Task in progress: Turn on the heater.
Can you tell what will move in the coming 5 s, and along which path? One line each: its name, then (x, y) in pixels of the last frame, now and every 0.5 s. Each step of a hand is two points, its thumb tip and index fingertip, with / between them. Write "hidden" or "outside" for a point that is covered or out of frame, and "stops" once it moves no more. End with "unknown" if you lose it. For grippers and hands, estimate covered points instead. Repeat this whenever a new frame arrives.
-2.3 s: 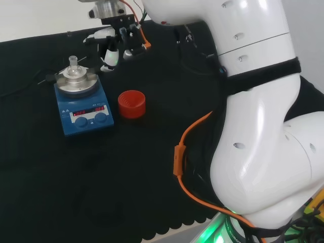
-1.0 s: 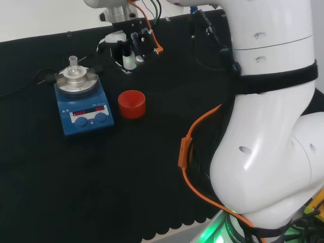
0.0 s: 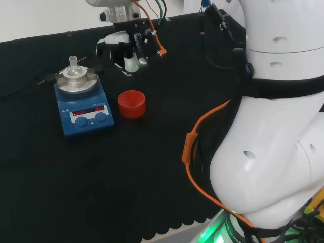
black and white robot hand: (98, 54)/(116, 65) (96, 56)/(115, 69) (94, 58)/(113, 72) (93, 59)/(112, 75) (82, 66)/(101, 84) (72, 72)/(93, 90) (68, 79)/(89, 97) (71, 85)/(90, 102) (76, 90)/(94, 106) (80, 94)/(98, 109) (78, 98)/(96, 113)

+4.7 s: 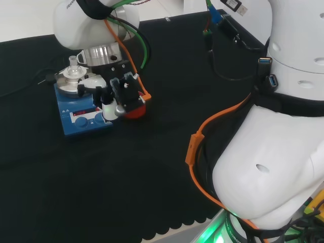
black and white robot hand: (80, 95)/(98, 109) (76, 100)/(95, 115) (76, 104)/(94, 119) (79, 103)/(96, 119) (78, 105)/(95, 120) (75, 110)/(93, 124) (78, 115)/(96, 128) (80, 114)/(97, 127) (81, 113)/(99, 126) (83, 116)/(101, 126) (82, 119)/(101, 128)

